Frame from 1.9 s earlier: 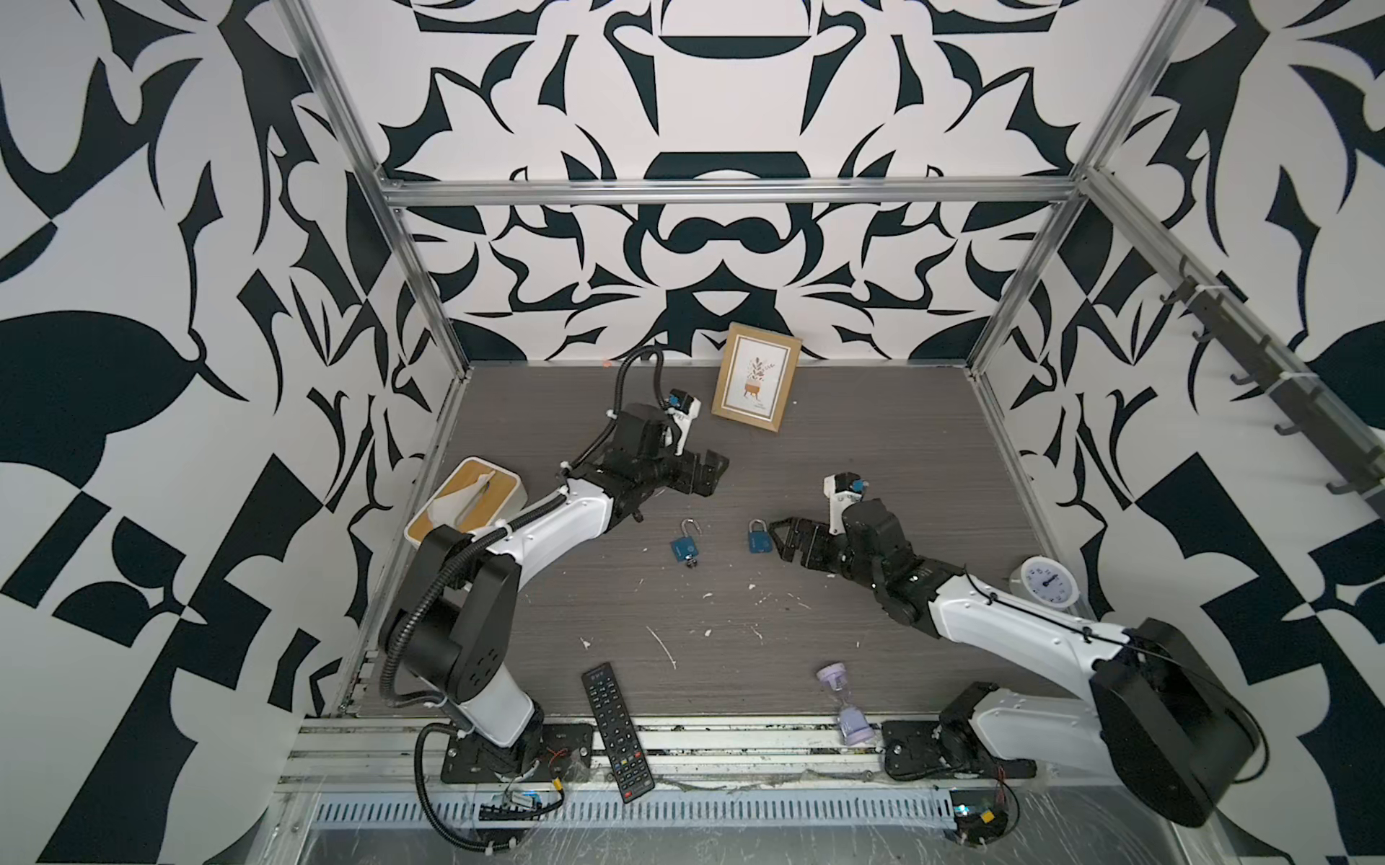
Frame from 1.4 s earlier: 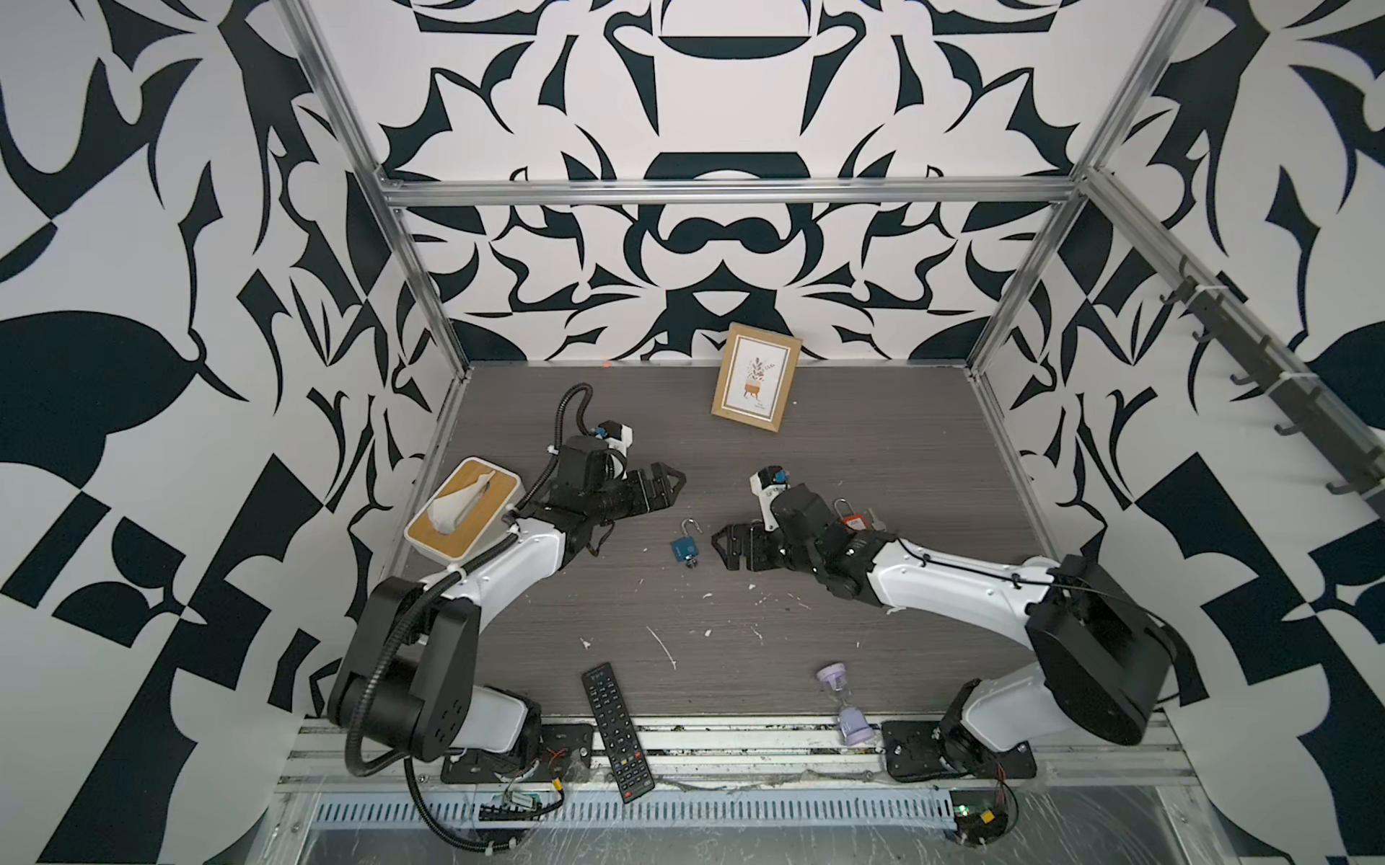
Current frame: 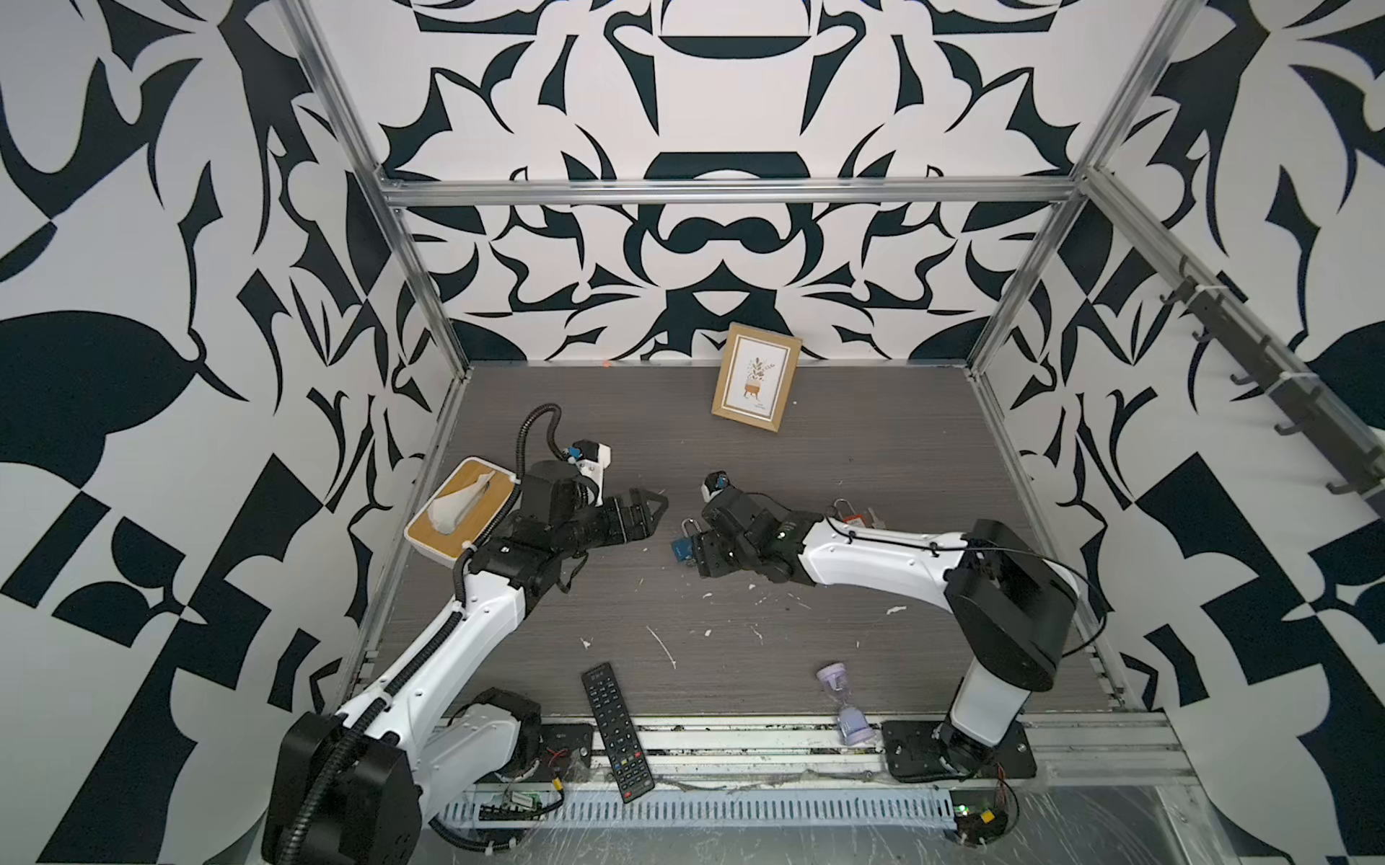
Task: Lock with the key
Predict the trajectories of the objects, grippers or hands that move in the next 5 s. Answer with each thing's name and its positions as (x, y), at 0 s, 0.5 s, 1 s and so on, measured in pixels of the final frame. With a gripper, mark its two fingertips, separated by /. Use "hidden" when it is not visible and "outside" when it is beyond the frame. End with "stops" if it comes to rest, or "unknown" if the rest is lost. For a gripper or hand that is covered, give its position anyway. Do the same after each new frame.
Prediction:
robot's left gripper: (623, 510)/(666, 502) (603, 509)/(638, 493) (606, 508)/(638, 493) (606, 509)/(638, 493) (610, 515)/(641, 498) (621, 513)/(648, 498) (674, 528)/(695, 514) (707, 517)/(723, 506) (718, 516)/(724, 511) (724, 511)/(725, 509) (704, 497)/(706, 495)
robot's right gripper: (694, 551)/(730, 540) (676, 552)/(704, 541) (672, 554)/(696, 544) (673, 551)/(694, 542) (684, 558)/(702, 549) (723, 547)/(738, 539) (712, 544)/(725, 532) (706, 553)/(718, 538) (709, 546)/(722, 531) (710, 544)/(723, 528) (713, 516)/(743, 491)

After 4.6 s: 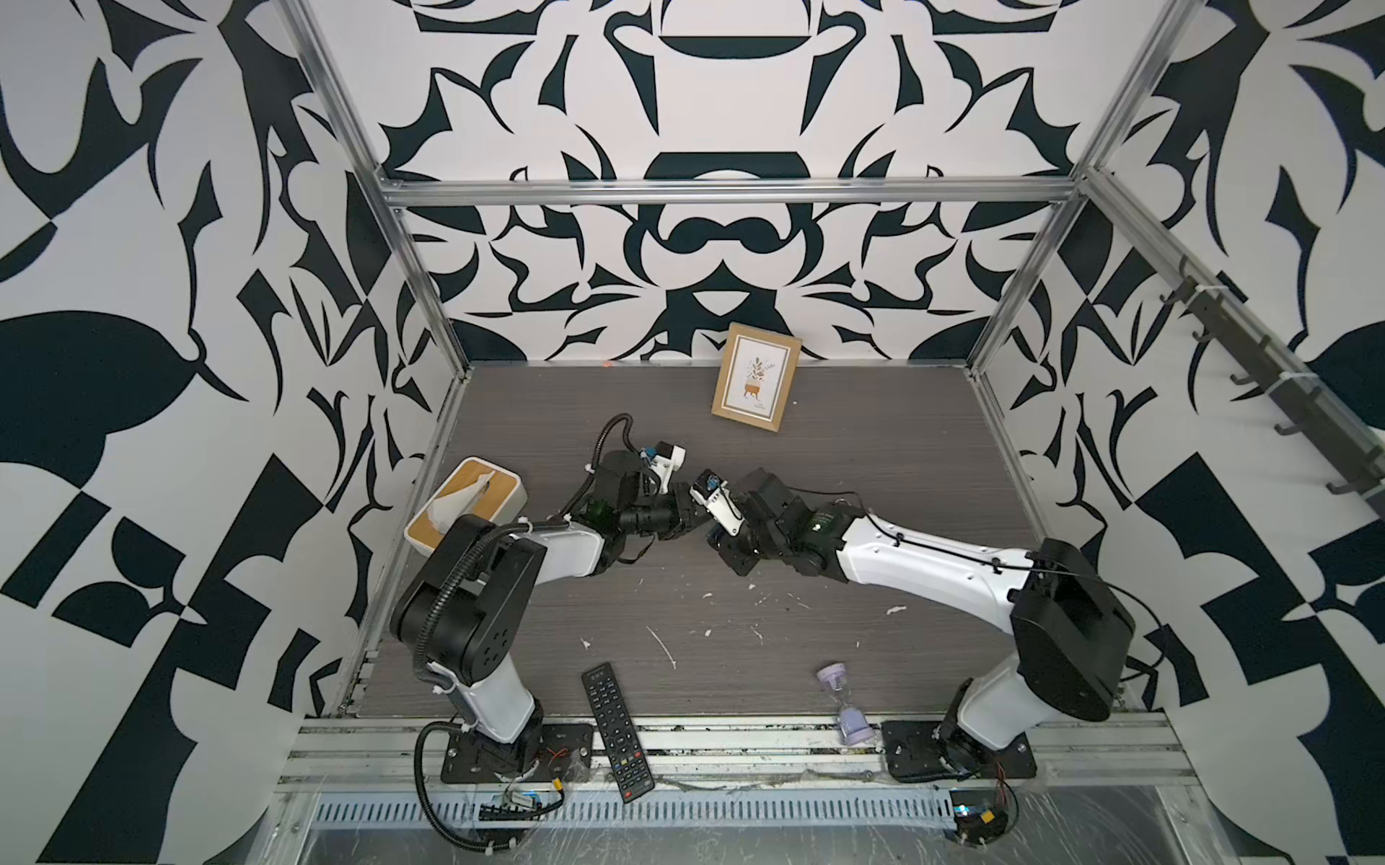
blue padlock: hidden hidden (682, 497) (686, 497) (693, 495) (697, 493) (729, 486) (762, 495) (759, 501) stops
robot's left gripper: (723, 509)/(725, 508) (696, 483)/(697, 481) (674, 479)/(675, 476) (681, 480)/(681, 477) (687, 475)/(687, 473) (691, 474)/(691, 471) (672, 459)/(699, 433) (634, 459)/(682, 450) (676, 473)/(712, 486) (694, 471)/(720, 488) (703, 480)/(725, 496)
robot's right gripper: (710, 541)/(724, 526) (725, 497)/(755, 477) (726, 516)/(745, 493) (701, 507)/(711, 486) (696, 509)/(702, 495) (697, 502)/(700, 496) (723, 490)/(726, 487) (764, 500)/(769, 499) (762, 495)/(765, 498) (762, 502)/(764, 506) (757, 507)/(759, 509)

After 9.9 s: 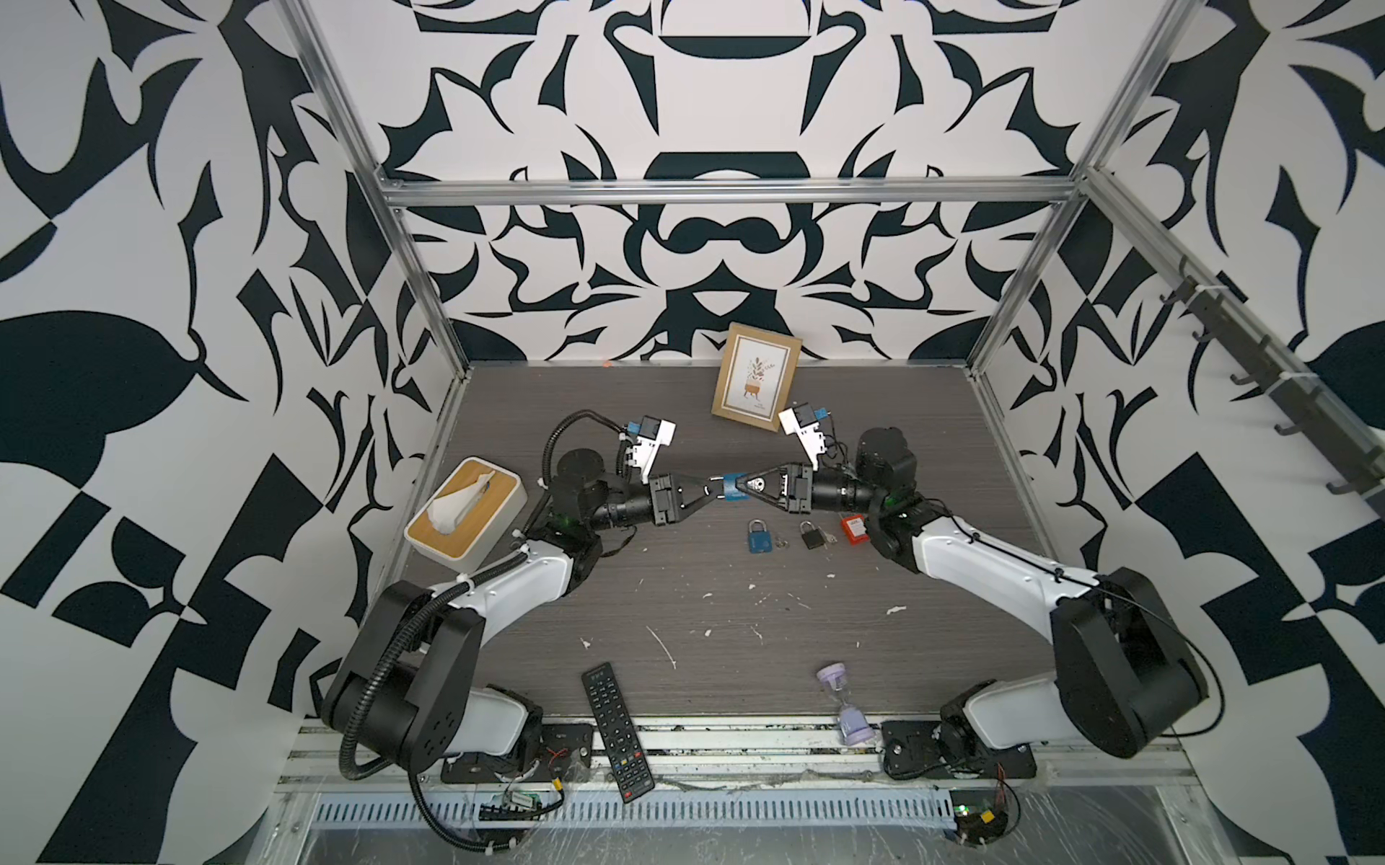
robot's right gripper: (736, 484)/(737, 483) (756, 484)/(757, 485) (754, 483)/(754, 484) (741, 487)/(741, 488) (739, 476)/(739, 477) (736, 481)/(736, 482) (756, 471)/(761, 474) (783, 471)/(785, 473) (763, 484)/(765, 485) (768, 479)/(772, 479) (755, 484)/(757, 485)

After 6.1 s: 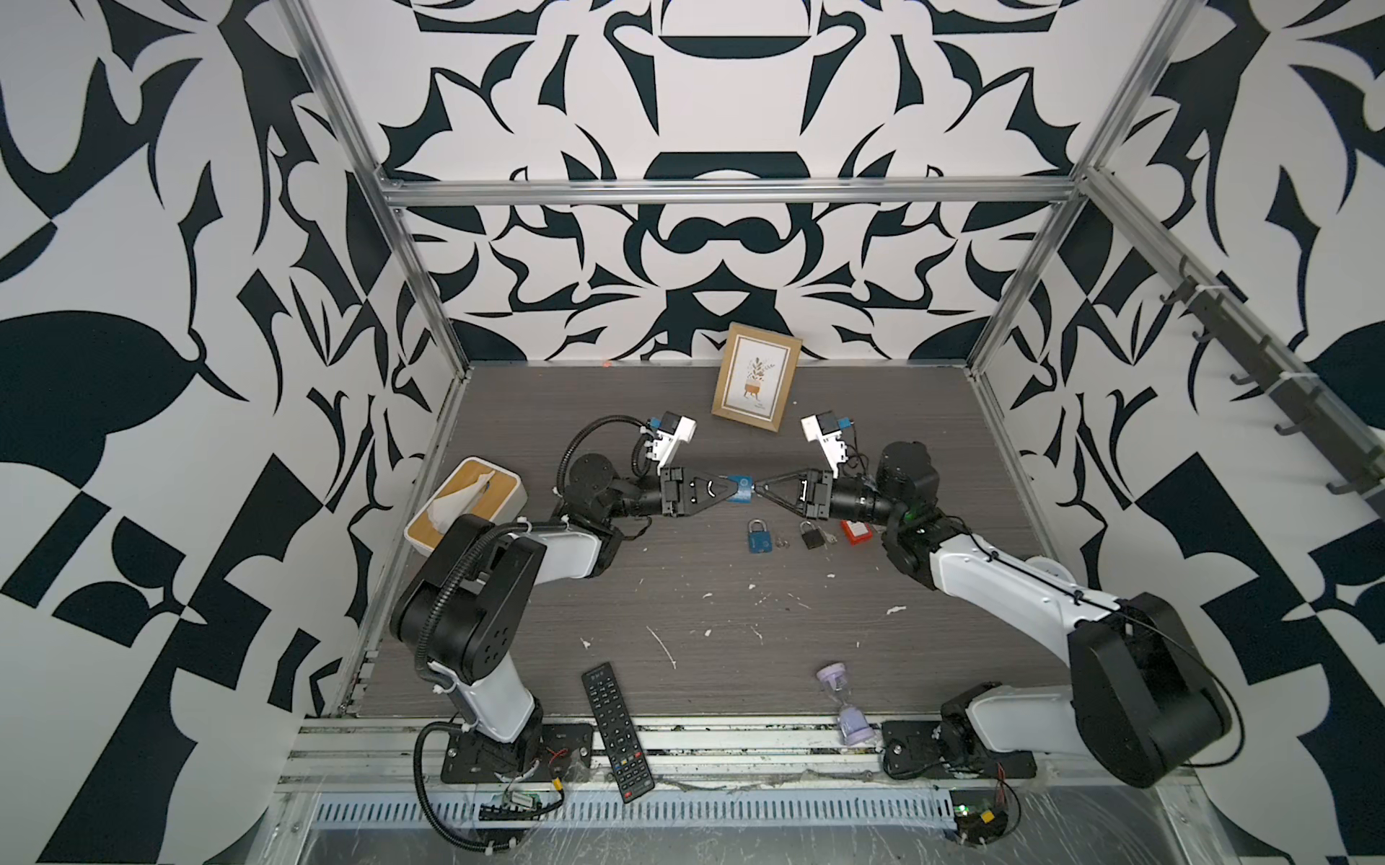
blue padlock: (736, 489) (725, 494) (714, 500) (706, 506) (706, 512) (704, 511) (696, 516) (694, 536) (692, 553) stops
small silver key: (757, 489) hidden hidden hidden hidden hidden (712, 543) stops
robot's left gripper: (734, 486)/(734, 486) (721, 475)/(721, 474) (710, 485)/(714, 485) (703, 507)/(708, 507) (703, 510)/(706, 510) (702, 509)/(705, 509) (693, 511)/(699, 512) (708, 519)/(714, 522) (691, 550)/(696, 554) (687, 554)/(694, 558) (682, 498)/(694, 509)
robot's right gripper: (758, 484)/(758, 484) (786, 467)/(786, 467) (766, 508)/(766, 508) (753, 535)/(753, 535) (732, 536)/(732, 536) (717, 541)/(724, 548) (752, 517)/(760, 519) (783, 528)/(790, 529) (780, 534)/(787, 536) stops

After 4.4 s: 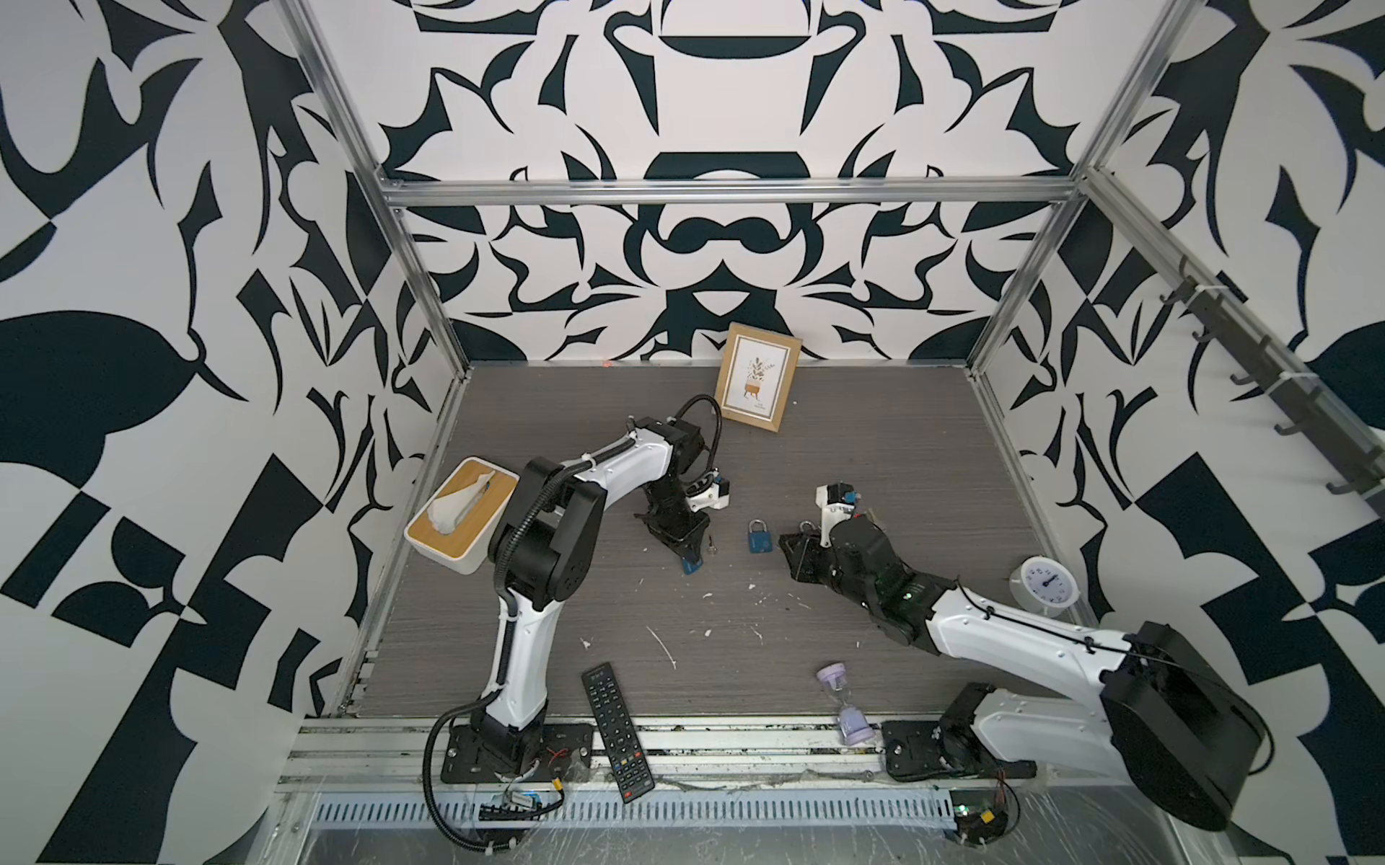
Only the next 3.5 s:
robot's left gripper: (689, 558)/(695, 561) (682, 514)/(695, 524) (636, 452)/(687, 478) (513, 498)/(573, 491) (502, 510)/(558, 501) (523, 489)/(577, 486) stops
robot's right gripper: (781, 539)/(789, 540) (780, 541)/(788, 543) (811, 510)/(824, 510) (786, 512)/(839, 505) (791, 505)/(845, 498) (875, 472)/(935, 478) (897, 514)/(952, 523) (873, 493)/(925, 494)

